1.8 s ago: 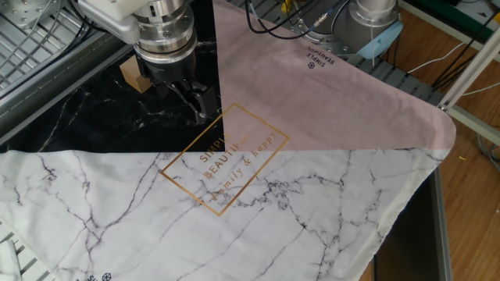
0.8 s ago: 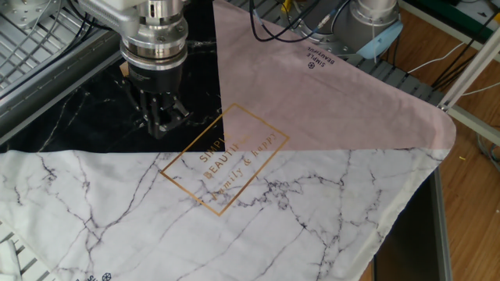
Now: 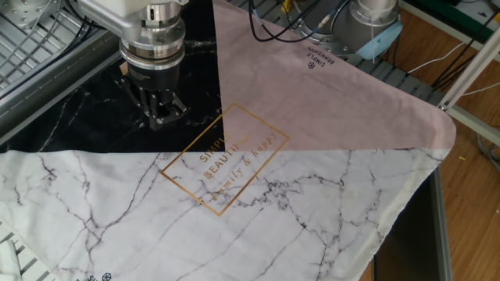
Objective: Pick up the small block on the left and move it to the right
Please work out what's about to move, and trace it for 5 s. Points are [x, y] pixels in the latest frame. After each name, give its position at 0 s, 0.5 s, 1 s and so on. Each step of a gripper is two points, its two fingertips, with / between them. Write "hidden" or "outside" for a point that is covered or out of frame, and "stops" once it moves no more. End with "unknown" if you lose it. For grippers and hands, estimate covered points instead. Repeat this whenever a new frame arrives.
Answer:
gripper: [155, 125]/[155, 124] [161, 121]/[161, 121] [160, 120]/[159, 120] [161, 120]/[160, 120] [163, 122]/[163, 122] [167, 123]/[166, 123] [174, 124]/[174, 124] [171, 120]/[170, 120] [155, 111]/[127, 104] [125, 101]/[102, 92] [126, 92]/[93, 79]

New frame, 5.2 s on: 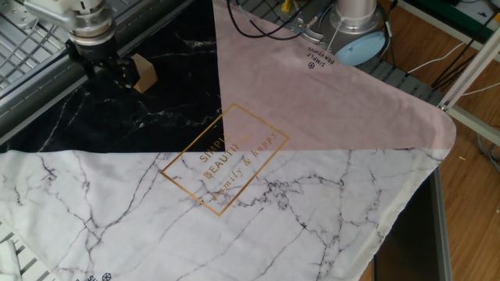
gripper: [127, 91]/[94, 77] [127, 91]/[96, 76] [120, 92]/[86, 79] [117, 94]/[81, 81] [124, 86]/[90, 75] [134, 73]/[103, 60] [140, 84]/[110, 69] [136, 81]/[108, 66] [143, 84]/[116, 68] [140, 85]/[127, 78] [141, 77]/[140, 77]

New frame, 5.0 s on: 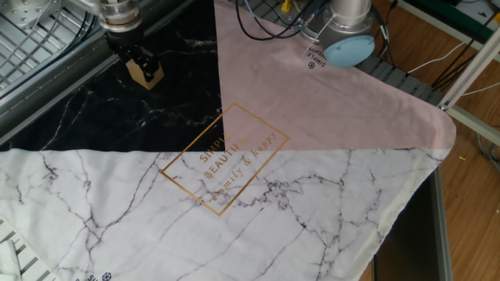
small wooden block: [145, 69] [144, 65] [166, 92] [186, 104] [199, 111] [216, 127] [231, 144] [255, 184] [255, 192] stops
gripper: [141, 75]/[140, 75] [141, 74]/[140, 73] [159, 93]/[158, 93] [184, 110]/[183, 109] [182, 108]/[182, 108] [198, 120]/[197, 120] [238, 155]/[238, 154] [252, 190]/[252, 190] [252, 195]/[252, 195] [257, 200]/[250, 195] [258, 201]/[247, 193]

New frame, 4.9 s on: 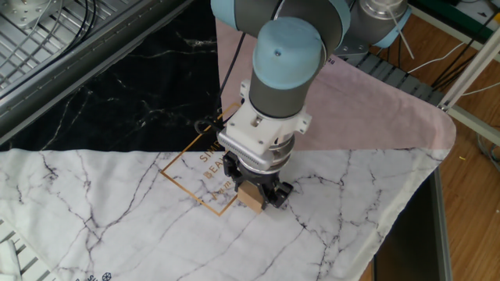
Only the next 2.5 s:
small wooden block: [255, 194] [253, 196] [253, 200] [253, 203] stops
gripper: [257, 200]/[249, 194] [262, 205]/[239, 190] [270, 210]/[234, 187] [272, 207]/[237, 184] [263, 201]/[239, 187] [238, 187]/[238, 187]

